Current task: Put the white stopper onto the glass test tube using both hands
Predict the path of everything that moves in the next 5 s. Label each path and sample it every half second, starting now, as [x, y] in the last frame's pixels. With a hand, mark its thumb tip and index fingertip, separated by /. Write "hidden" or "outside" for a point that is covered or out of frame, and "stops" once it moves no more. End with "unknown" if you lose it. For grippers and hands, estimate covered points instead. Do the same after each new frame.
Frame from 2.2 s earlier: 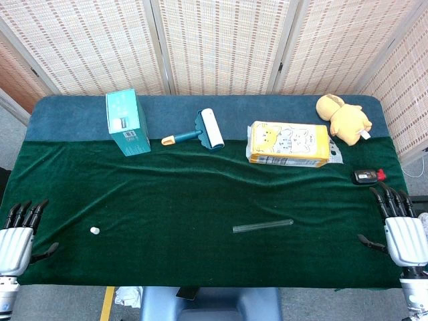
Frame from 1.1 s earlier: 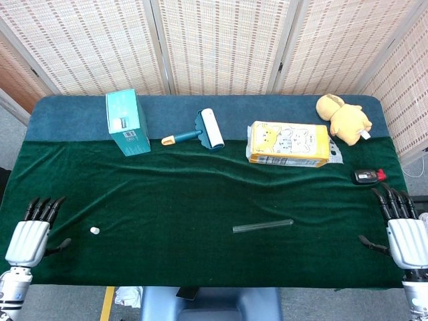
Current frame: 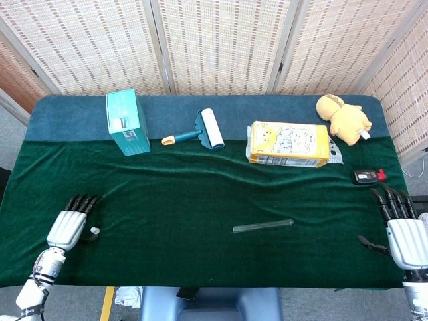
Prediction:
white stopper: [95, 231] [95, 228] [94, 224] [94, 224] [93, 222] [91, 218] stops
left hand: [97, 235]/[101, 197] [96, 228]/[99, 190] [95, 224]/[98, 185] [97, 229]/[98, 191] [95, 225]/[95, 187] [92, 218]/[92, 181] [89, 214]/[89, 175] [88, 216]/[87, 185] [88, 220]/[90, 206] [90, 220]/[92, 211] [90, 219]/[92, 211]
right hand: [358, 236]/[371, 189] [361, 237]/[375, 190] stops

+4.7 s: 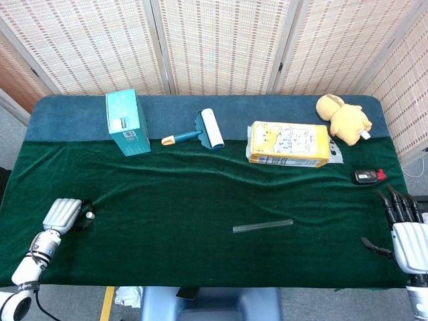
white stopper: [90, 215] [90, 215] [90, 215] [92, 215] [97, 211] [96, 215] [96, 217] [96, 218] [95, 219] [96, 215] [118, 200]
glass test tube: [263, 226] [263, 226] [263, 226] [263, 226] [263, 226] [263, 226] [263, 226] [263, 226] [263, 225] [260, 223] [240, 213]
left hand: [90, 220]/[92, 211] [90, 218]/[92, 211] [90, 218]/[92, 211] [91, 217]/[92, 210] [95, 215]/[96, 205] [94, 219]/[96, 210] [94, 221]/[95, 211] [93, 222]/[94, 213] [92, 223]/[93, 213] [94, 219]/[94, 209] [114, 204]/[115, 195]
right hand: [361, 238]/[377, 191] [362, 238]/[378, 191] [362, 239]/[378, 191] [358, 239]/[372, 192] [323, 245]/[319, 203] [287, 239]/[276, 211] [270, 233]/[261, 212] [267, 230]/[260, 214] [266, 228]/[261, 217] [265, 226]/[259, 215] [243, 215]/[241, 207]

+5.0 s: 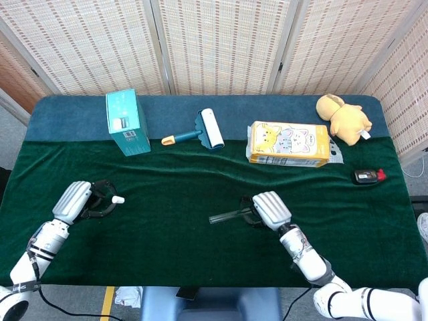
white stopper: [118, 200] [142, 198] [159, 201] [164, 201] [166, 201] [167, 203] [167, 203] [167, 203] [167, 205] [164, 205] [173, 210]
glass test tube: [240, 213] [223, 207] [207, 207] [203, 205] [202, 205] [200, 206] [199, 206] [199, 207] [197, 208] [195, 208] [204, 207]
left hand: [114, 204]/[115, 195] [138, 203]/[139, 193] [155, 205]/[156, 195] [160, 205]/[160, 195] [161, 206]/[162, 196] [163, 207]/[164, 197] [163, 207]/[163, 197] [163, 208]/[163, 198] [165, 209]/[165, 199] [163, 210]/[168, 184] [156, 212]/[160, 172]
right hand: [243, 215]/[241, 207] [224, 211]/[222, 203] [207, 211]/[205, 202] [202, 210]/[201, 201] [200, 209]/[199, 201] [199, 211]/[197, 202] [197, 211]/[196, 202] [197, 211]/[195, 202] [194, 212]/[192, 203] [194, 212]/[192, 203] [205, 211]/[203, 203]

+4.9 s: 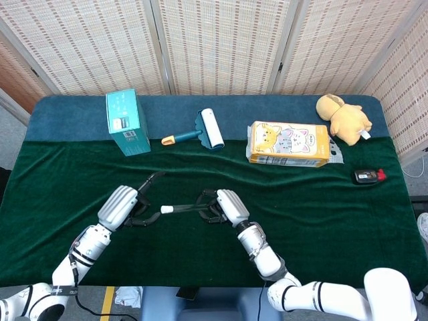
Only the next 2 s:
white stopper: [167, 209] [195, 213] [200, 214] [204, 215] [204, 215]
glass test tube: [199, 207] [225, 207] [229, 207] stops
left hand: [160, 213]/[165, 173] [140, 207]/[142, 168] [136, 209]/[137, 169] [123, 210]/[123, 172] [86, 209]/[83, 176]
right hand: [199, 211]/[197, 203] [228, 211]/[226, 202] [235, 210]/[231, 198] [249, 207]/[244, 192] [286, 197]/[280, 179]

